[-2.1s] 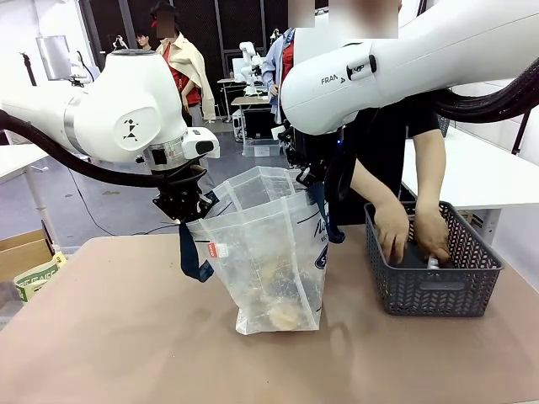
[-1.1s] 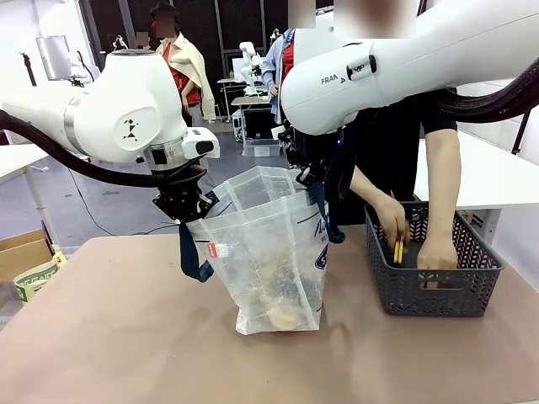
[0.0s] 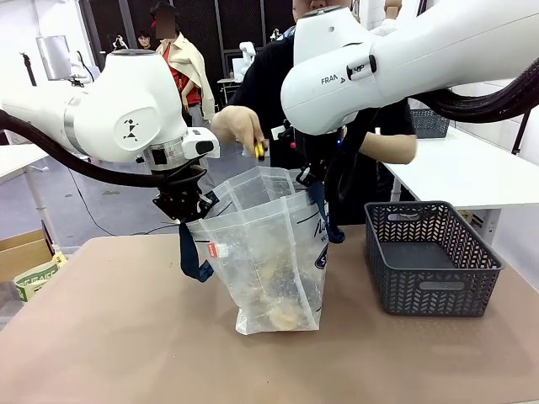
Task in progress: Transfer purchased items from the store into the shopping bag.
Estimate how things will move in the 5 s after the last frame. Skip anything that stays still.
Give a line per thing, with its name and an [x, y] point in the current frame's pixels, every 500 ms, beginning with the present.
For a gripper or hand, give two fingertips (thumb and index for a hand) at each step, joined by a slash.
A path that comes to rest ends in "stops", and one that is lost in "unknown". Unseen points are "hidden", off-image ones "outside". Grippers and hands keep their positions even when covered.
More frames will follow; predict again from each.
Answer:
dark gray plastic basket: [431, 259] [431, 259] [431, 259] [431, 259] [431, 259] [431, 259] [431, 259] [431, 259] [430, 255] [425, 232] [446, 207]
yellow utility knife: [258, 146] [263, 224] [266, 272] stops
white marker with blue cap: hidden hidden [253, 166] [257, 234] [280, 291] stops
black pen with red cap: [294, 141] [268, 160] [252, 171] hidden hidden hidden hidden hidden hidden hidden hidden
hand on the left: [265, 145]/[258, 153] [256, 150]/[253, 173] [245, 146]/[247, 173] [250, 146]/[249, 162] [267, 172]/[261, 183] [268, 194]/[263, 205] outside outside outside outside outside
hand on the right: [293, 137]/[300, 150] [270, 144]/[273, 163] [252, 162]/[256, 181] [255, 159]/[265, 171] [311, 144]/[322, 154] [389, 193]/[397, 202] [373, 213]/[378, 224] [373, 212]/[378, 224] [388, 203]/[397, 210] [393, 193]/[396, 206] [413, 177]/[413, 191]

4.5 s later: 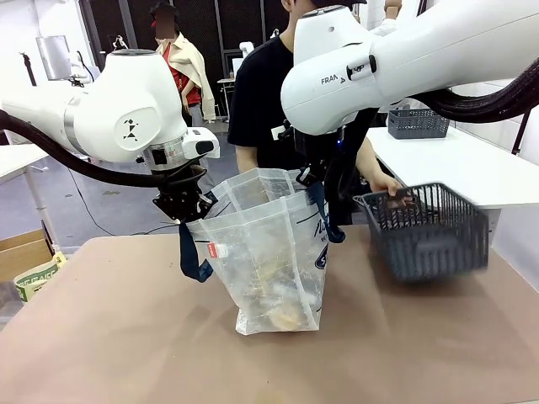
translucent shopping bag with navy handles: [266, 249] [266, 249] [266, 249] [266, 249] [268, 250] [270, 251] [271, 252] [272, 252] [274, 253] [275, 254] [275, 258]
dark gray plastic basket: [425, 232] [446, 207] [466, 182] [483, 162] stops
dark gray plastic basket: [419, 123] [419, 123] [419, 123] [419, 123] [419, 123] [419, 123] [419, 123] [419, 123] [418, 125] [423, 135] [448, 144]
hand on the right: [393, 193]/[396, 206] [413, 177]/[413, 191] [432, 162]/[430, 176] [447, 150]/[443, 163] outside outside outside [381, 134]/[376, 142] [402, 118]/[401, 127] [409, 127]/[407, 135] [432, 135]/[428, 143]
robot's left gripper: [196, 235]/[195, 235] [196, 235]/[195, 235] [196, 235]/[195, 235] [197, 232]/[197, 232] [207, 225]/[206, 225] [222, 217]/[221, 217] [228, 216]/[227, 216] [230, 216]/[229, 216] [238, 216]/[237, 216] [248, 215]/[247, 215] [256, 210]/[256, 210]
robot's right gripper: [323, 203]/[323, 203] [323, 203]/[323, 203] [323, 203]/[323, 203] [321, 203]/[320, 203] [313, 203]/[313, 203] [304, 204]/[303, 204] [304, 206]/[303, 206] [304, 207]/[304, 207] [301, 207]/[300, 207] [298, 209]/[297, 209] [283, 211]/[283, 211]

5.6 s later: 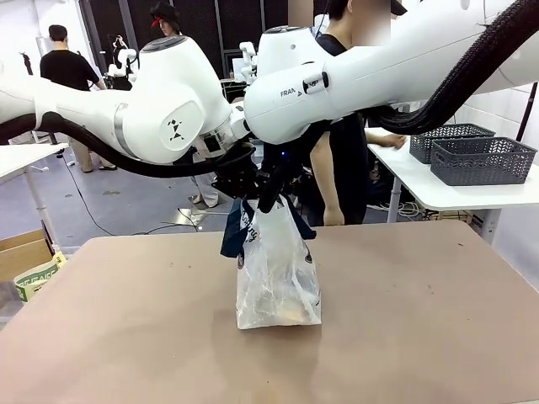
robot's left gripper: [258, 208]/[258, 208] [258, 209]/[258, 209] [258, 202]/[257, 202] [253, 197]/[252, 196] [253, 201]/[252, 201] [256, 201]/[249, 200] [268, 194]/[247, 191] [272, 186]/[241, 186] [273, 192]/[243, 193] [273, 201]/[242, 200] [272, 204]/[241, 203]

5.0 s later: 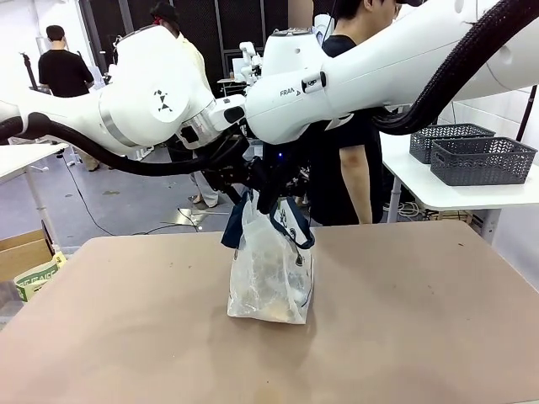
robot's left gripper: [272, 204]/[241, 203] [266, 208]/[247, 206] [259, 208]/[255, 208] [261, 205]/[252, 204] [270, 202]/[248, 202] [272, 192]/[243, 194] [278, 203]/[249, 206] [282, 210]/[252, 214] [281, 217]/[253, 218] [272, 222]/[259, 222] [265, 222]/[264, 222]

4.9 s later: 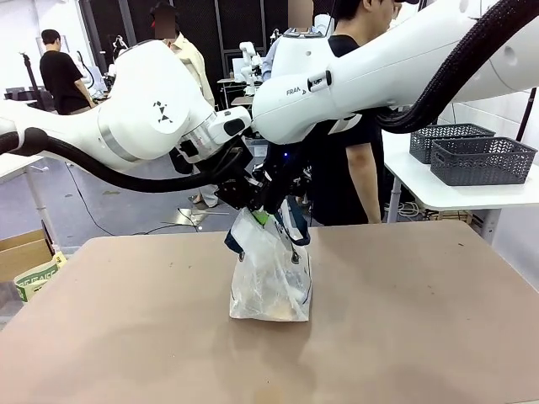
translucent shopping bag with navy handles: [270, 258] [271, 257] [271, 253] [271, 250] [272, 248] [272, 248] [272, 248] [271, 247] [266, 242] [235, 218] [191, 205]
robot's left gripper: [266, 222]/[263, 222] [264, 221]/[264, 221] [264, 221]/[264, 221] [264, 221]/[264, 221] [265, 221]/[264, 221] [265, 221]/[264, 221] [265, 221]/[264, 221] [265, 221]/[264, 221] [251, 212]/[250, 212] [215, 181]/[215, 180] [165, 169]/[164, 169]
robot's right gripper: [277, 207]/[276, 207] [276, 207]/[276, 207] [281, 199]/[265, 195] [302, 196]/[268, 185] [331, 178]/[297, 162] [366, 187]/[332, 177] [372, 183]/[346, 186] [359, 181]/[337, 183] stops

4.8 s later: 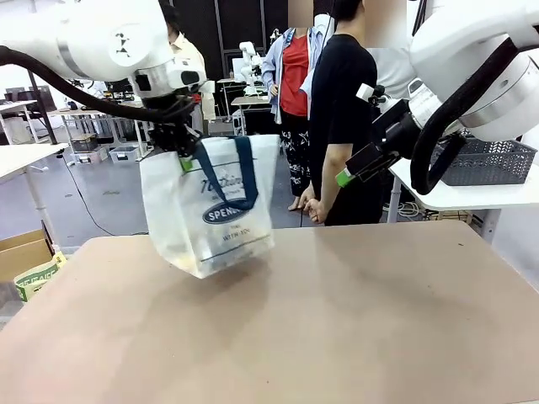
translucent shopping bag with navy handles: [211, 204] [160, 206] [133, 210] [113, 214] [92, 219] [79, 223] [83, 250] [83, 250] [78, 249] stops
robot's left gripper: [184, 169]/[184, 169] [134, 173]/[134, 173] [104, 169]/[103, 169] [81, 175]/[80, 175] [66, 186]/[65, 186] [51, 193]/[50, 193] [54, 228]/[53, 229] [53, 228]/[51, 229] [62, 223]/[39, 228] [75, 199]/[30, 207] [97, 189]/[51, 195]
robot's right gripper: [361, 179]/[338, 182] [349, 173]/[332, 177] [343, 182]/[335, 191] [353, 173]/[349, 183] [355, 167]/[352, 176] stops

